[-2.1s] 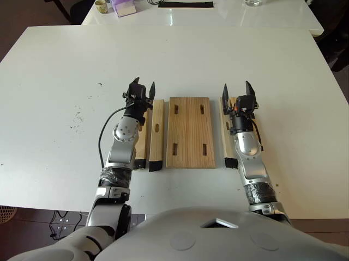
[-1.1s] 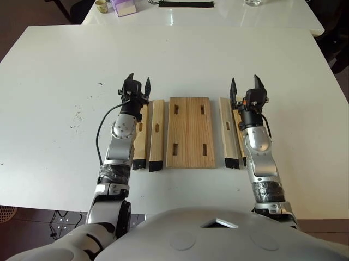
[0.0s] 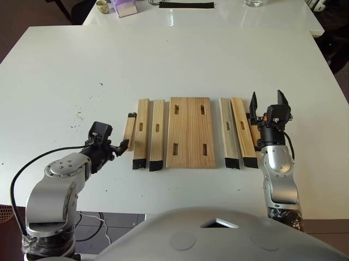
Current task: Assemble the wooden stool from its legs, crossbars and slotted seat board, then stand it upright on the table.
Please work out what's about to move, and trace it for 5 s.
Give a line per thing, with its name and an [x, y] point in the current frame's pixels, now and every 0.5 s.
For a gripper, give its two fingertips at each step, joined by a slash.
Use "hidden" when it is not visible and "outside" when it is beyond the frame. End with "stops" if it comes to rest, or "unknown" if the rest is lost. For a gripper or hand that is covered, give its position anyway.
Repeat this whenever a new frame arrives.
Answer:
short wooden crossbar with black ends: [130, 132] [128, 131] [126, 130] [146, 76] [186, 57] [214, 87] [217, 97] [234, 103] [255, 110] [252, 117] [250, 116]
left gripper: [108, 136]/[128, 140] [113, 133]/[129, 136] [119, 130]/[130, 133] [138, 78]/[149, 84] [175, 60]/[185, 72] [202, 87]/[208, 103] [203, 89]/[209, 107] [182, 78]/[191, 93] [153, 67]/[166, 77] [154, 71]/[167, 82] [158, 74]/[171, 84]
right gripper: [254, 91]/[278, 90] [251, 92]/[275, 91] [249, 93]/[272, 92] [243, 76]/[264, 68] [227, 80]/[242, 63] [214, 100]/[216, 78] [212, 104]/[211, 86] [227, 108]/[228, 94] [249, 114]/[251, 103] [246, 121]/[248, 111] [243, 120]/[245, 110]

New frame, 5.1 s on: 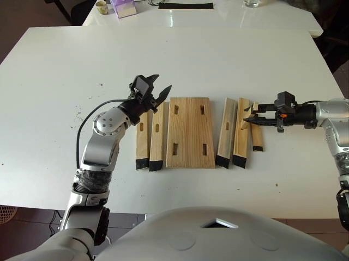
left gripper: [159, 75]/[172, 85] [162, 75]/[174, 85] [164, 75]/[176, 86] [165, 75]/[177, 85] [167, 75]/[178, 86] [166, 78]/[177, 89] [163, 81]/[175, 91] [161, 82]/[173, 93] [160, 86]/[171, 95] [158, 89]/[170, 98] [158, 91]/[170, 100]
right gripper: [243, 120]/[244, 110] [241, 119]/[244, 107] [239, 115]/[243, 101] [233, 95]/[240, 78] [229, 82]/[238, 62] [225, 107]/[232, 88] [222, 144]/[226, 125] [228, 155]/[233, 139] [232, 150]/[240, 136] [236, 144]/[246, 133] [237, 141]/[249, 133]

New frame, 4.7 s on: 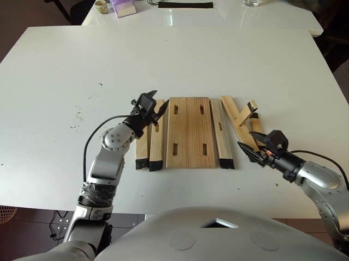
short wooden crossbar with black ends: [246, 113] [245, 113] [244, 113] [247, 104] [259, 80] [271, 57] [266, 73] [261, 75] [243, 60] [253, 48] [233, 55]
wooden leg with black tip: [241, 128] [240, 128] [239, 127] [234, 120] [220, 103] [207, 86] [199, 99] [195, 97] [190, 72] [192, 49] [177, 56]
left gripper: [157, 90]/[169, 99] [158, 91]/[170, 100] [159, 92]/[171, 101] [165, 90]/[177, 101] [179, 82]/[190, 99] [192, 74]/[203, 97] [204, 80]/[207, 104] [206, 84]/[208, 104] [196, 64]/[201, 81] [192, 48]/[206, 62] [176, 54]/[191, 68]
right gripper: [237, 142]/[249, 132] [237, 141]/[249, 133] [237, 140]/[249, 134] [237, 136]/[249, 129] [237, 128]/[246, 115] [237, 120]/[243, 101] [232, 133]/[234, 113] [230, 130]/[230, 110] [216, 105]/[219, 86] [218, 87]/[226, 66] [237, 88]/[248, 70]

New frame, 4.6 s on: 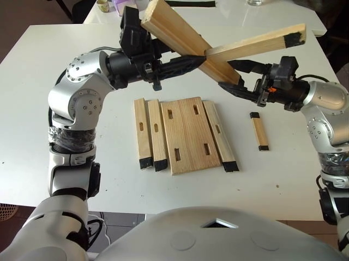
short wooden crossbar with black ends: [255, 45] [227, 57] [200, 70] [180, 98] [185, 125] [189, 129] [193, 129] [198, 118] [201, 111] stops
slotted wooden seat board: [189, 136] [189, 136] [189, 136] [189, 136] [189, 136] [190, 133] [190, 127] [195, 115] [197, 110] stops
pale wooden leg with black tip: [220, 136] [220, 136] [220, 136] [220, 136] [220, 136] [221, 136] [221, 136] [224, 136] [227, 136] stops
wooden leg with black tip: [193, 45] [173, 58] [153, 72] [135, 95] [144, 122] [149, 125] [154, 123] [165, 113] [169, 108] stops
left gripper: [191, 45]/[207, 58] [172, 57]/[187, 70] [154, 69]/[167, 82] [137, 90]/[149, 104] [145, 115]/[155, 129] [151, 119]/[160, 133] [154, 116]/[165, 132] [164, 108]/[175, 122] [153, 120]/[163, 135] [135, 122]/[147, 136] [129, 135]/[144, 143]
right gripper: [218, 83]/[227, 62] [241, 89]/[253, 72] [264, 95]/[279, 81] [286, 106]/[305, 96] [282, 116]/[302, 107] [274, 117]/[294, 108] [268, 117]/[287, 108] [256, 116]/[274, 104] [251, 117]/[267, 105] [258, 124]/[276, 113] [256, 123]/[274, 113]

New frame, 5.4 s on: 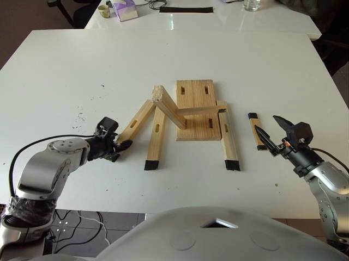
short wooden crossbar with black ends: [202, 110] [202, 110] [202, 110] [202, 110] [202, 110] [202, 110] [202, 110] [202, 110] [202, 111] [203, 118] [204, 126]
wooden leg with black tip: [131, 130] [175, 71] [220, 12] [251, 33] [254, 52] [266, 44] [286, 39] [260, 83] [247, 109] [248, 118] [248, 123]
slotted wooden seat board: [197, 110] [197, 110] [197, 110] [197, 110] [197, 110] [197, 110] [197, 110] [197, 110] [198, 110] [199, 114] [199, 121]
wooden leg with black tip: [169, 108] [169, 108] [169, 108] [169, 108] [169, 108] [169, 108] [169, 108] [169, 108] [169, 108] [168, 112] [168, 124]
left gripper: [118, 134]/[133, 141] [155, 73]/[172, 88] [192, 12]/[211, 35] [208, 42]/[222, 71] [208, 60]/[218, 91] [202, 45]/[213, 68] [159, 10]/[179, 13] [152, 61]/[162, 76] [149, 90]/[156, 109] [150, 96]/[159, 117] [151, 111]/[158, 132]
right gripper: [255, 125]/[273, 116] [263, 71]/[278, 63] [272, 17]/[283, 11] [241, 50]/[239, 17] [232, 73]/[229, 40] [241, 64]/[243, 39] [258, 54]/[263, 38] [242, 95]/[246, 79] [233, 119]/[237, 103] [234, 130]/[236, 113] [234, 136]/[236, 117]

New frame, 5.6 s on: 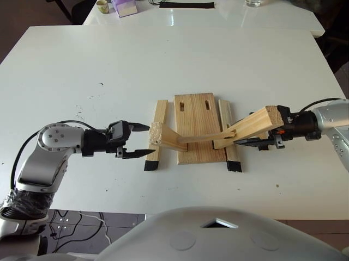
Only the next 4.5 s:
short wooden crossbar with black ends: [206, 137] [205, 136] [201, 134] [200, 135] [199, 136] [198, 137] [198, 136] [199, 134] [199, 133] [197, 131]
wooden leg with black tip: [246, 129] [245, 129] [237, 127] [237, 129] [237, 130] [236, 132] [237, 131] [238, 129] [238, 128] [234, 122]
wooden leg with black tip: [168, 138] [166, 136] [163, 134] [163, 135] [161, 136] [159, 137] [159, 136] [160, 132] stops
left gripper: [151, 128]/[156, 150] [173, 125]/[175, 149] [176, 124]/[179, 147] [157, 114]/[158, 135] [170, 117]/[168, 136] [203, 130]/[198, 144] [191, 113]/[190, 125] [149, 75]/[156, 88] [119, 84]/[139, 96] [127, 98]/[151, 110]
right gripper: [233, 142]/[236, 123] [231, 142]/[233, 123] [225, 140]/[229, 123] [223, 143]/[227, 126] [222, 148]/[226, 133] [221, 155]/[225, 142] [226, 152]/[230, 141] [233, 143]/[240, 135] [262, 121]/[271, 118] [254, 95]/[265, 93]

